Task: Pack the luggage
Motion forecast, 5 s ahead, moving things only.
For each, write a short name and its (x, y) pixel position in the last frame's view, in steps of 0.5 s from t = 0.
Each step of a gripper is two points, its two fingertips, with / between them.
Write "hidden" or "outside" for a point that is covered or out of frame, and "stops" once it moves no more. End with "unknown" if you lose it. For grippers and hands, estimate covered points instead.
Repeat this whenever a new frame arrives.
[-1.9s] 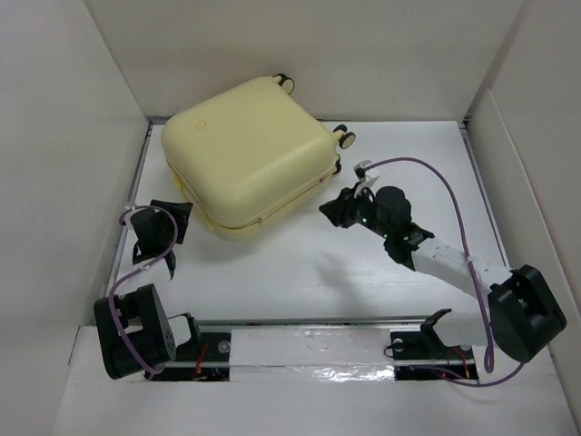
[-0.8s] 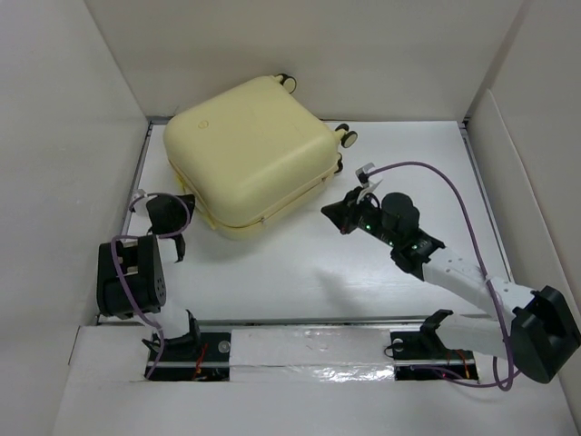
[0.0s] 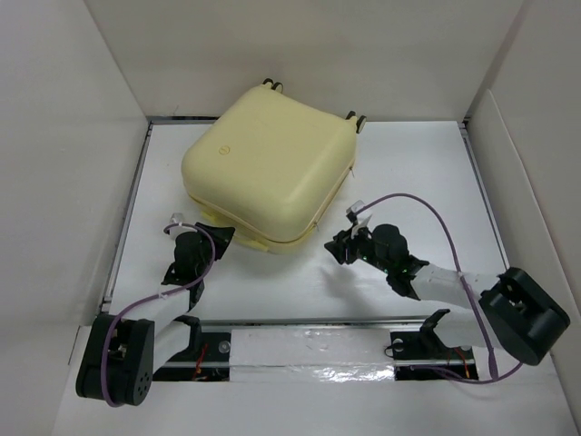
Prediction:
pale yellow hard-shell suitcase: (270, 166) (270, 166) (275, 169) (281, 172) (295, 173) (308, 171) (313, 171) (320, 173) (324, 173) (334, 173) (339, 180)
robot's left gripper: (229, 233)/(232, 229) (229, 233)/(233, 229) (228, 233)/(232, 229) (229, 233)/(233, 229) (246, 240)/(250, 236) (293, 249)/(298, 245) (294, 253)/(311, 247) (223, 219)/(235, 208) (242, 215)/(249, 208) (260, 222)/(265, 217) (267, 243)/(277, 236)
robot's right gripper: (323, 244)/(332, 238) (311, 232)/(319, 224) (310, 226)/(310, 226) (291, 256)/(291, 256) (289, 256)/(289, 256) (312, 248)/(312, 248) (313, 243)/(313, 243) (331, 239)/(331, 239) (328, 240)/(328, 240) (273, 246)/(273, 246) (313, 257)/(313, 257)

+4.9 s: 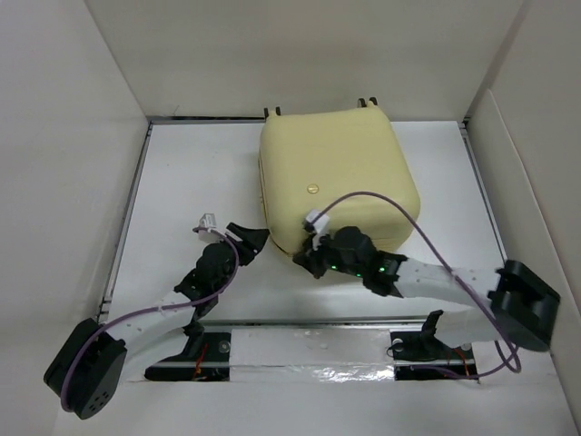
pale yellow hard-shell suitcase: (336, 181) (352, 178) (357, 177) (357, 177) (357, 177) (357, 177) (351, 178) (321, 178) (290, 180) stops
robot's left gripper: (257, 238)/(267, 230) (307, 252)/(314, 249) (305, 237)/(312, 233) (253, 160)/(269, 142) (266, 143)/(277, 123) (283, 133)/(287, 114) (275, 130)/(276, 117) (229, 149)/(231, 137) (196, 177)/(198, 164) (198, 184)/(200, 169) (199, 188)/(201, 173)
robot's right gripper: (291, 258)/(291, 258) (351, 223)/(351, 223) (356, 252)/(360, 249) (361, 240)/(377, 236) (353, 251)/(373, 240) (354, 255)/(374, 242) (362, 250)/(384, 242) (369, 232)/(378, 230) (361, 225)/(364, 224) (355, 250)/(362, 245) (358, 242)/(366, 236)

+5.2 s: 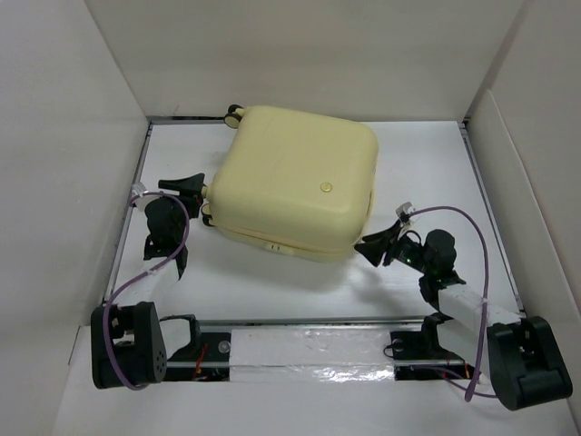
robot's left gripper: (200, 190)/(202, 175) (200, 189)/(202, 174) (200, 187)/(202, 173) (200, 188)/(202, 173) (200, 188)/(202, 173) (200, 188)/(202, 173) (200, 188)/(202, 173) (199, 190)/(203, 170) (201, 194)/(203, 193) (281, 254)/(283, 254) (329, 235)/(331, 235)
robot's right gripper: (354, 245)/(361, 238) (352, 244)/(356, 239) (349, 248)/(355, 240) (351, 247)/(360, 238) (349, 252)/(353, 249) (351, 245)/(358, 238) (351, 244)/(351, 244) (349, 253)/(349, 253) (344, 248)/(344, 248) (358, 225)/(358, 225) (359, 234)/(359, 234)

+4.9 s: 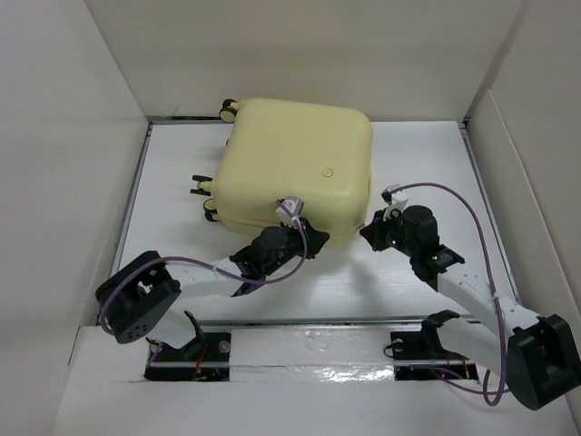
pale yellow hard-shell suitcase: (291, 171) (291, 169) (288, 168) (286, 168) (288, 167) (289, 167) (292, 167) (303, 166) (302, 170) (299, 170) (284, 171)
robot's left gripper: (326, 233)/(328, 234) (339, 239)/(341, 239) (273, 210)/(294, 207) (180, 201)/(193, 177) (191, 194)/(200, 171) (189, 175)/(194, 160) (190, 170)/(197, 148) (204, 156)/(207, 144) (201, 178)/(206, 167) (211, 206)/(218, 196) (226, 208)/(227, 207)
robot's right gripper: (359, 231)/(359, 231) (340, 249)/(340, 249) (326, 246)/(326, 246) (323, 248)/(323, 248) (322, 249)/(322, 249) (322, 249)/(322, 249) (323, 250)/(323, 250) (324, 251)/(324, 251) (337, 248)/(337, 248) (350, 237)/(350, 237) (339, 236)/(339, 236)

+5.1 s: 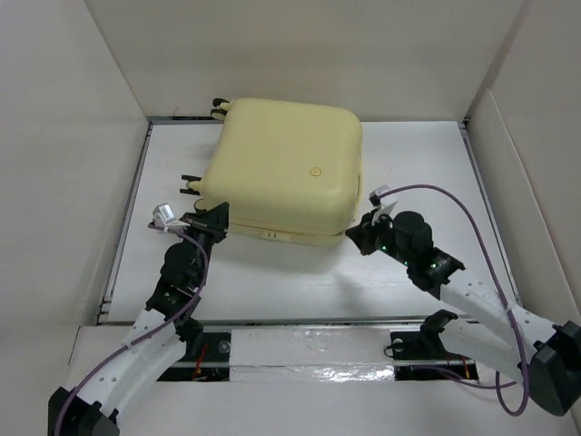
robot's left gripper: (224, 203)/(226, 202) (268, 233)/(270, 233) (300, 238)/(302, 238) (306, 235)/(308, 235) (308, 236)/(310, 237) (338, 227)/(340, 227) (325, 221)/(337, 224) (185, 187)/(207, 167) (182, 198)/(198, 174) (190, 194)/(205, 170) (195, 185)/(204, 165)
robot's right gripper: (347, 231)/(347, 231) (349, 233)/(349, 233) (345, 252)/(346, 252) (338, 239)/(349, 235) (344, 234)/(344, 234) (333, 244)/(335, 243) (328, 245)/(329, 244) (328, 244)/(329, 243) (326, 247)/(327, 247) stops

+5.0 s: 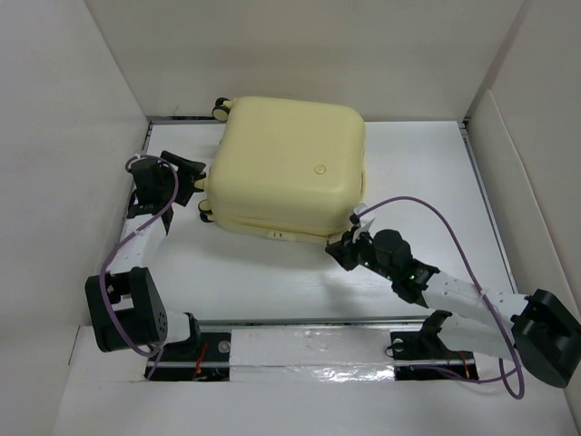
pale yellow hard-shell suitcase: (285, 168) (286, 172) (306, 176) (319, 177) (333, 177) (336, 176) (338, 175) (338, 175) (338, 175) (339, 174) (346, 173)
robot's left gripper: (195, 185)/(204, 165) (196, 185)/(201, 171) (238, 205)/(246, 194) (249, 219)/(258, 212) (291, 219)/(300, 215) (309, 220)/(317, 217) (310, 219)/(318, 218) (311, 219)/(319, 218) (311, 219)/(319, 218) (315, 217)/(323, 216) (326, 218)/(335, 217)
robot's right gripper: (325, 249)/(326, 248) (327, 248)/(328, 247) (287, 254)/(288, 253) (244, 272)/(244, 272) (314, 258)/(314, 258) (363, 236)/(366, 234) (342, 261)/(348, 255) (339, 255)/(343, 252) (342, 250)/(343, 249) (337, 253)/(337, 253) (331, 253)/(331, 253)

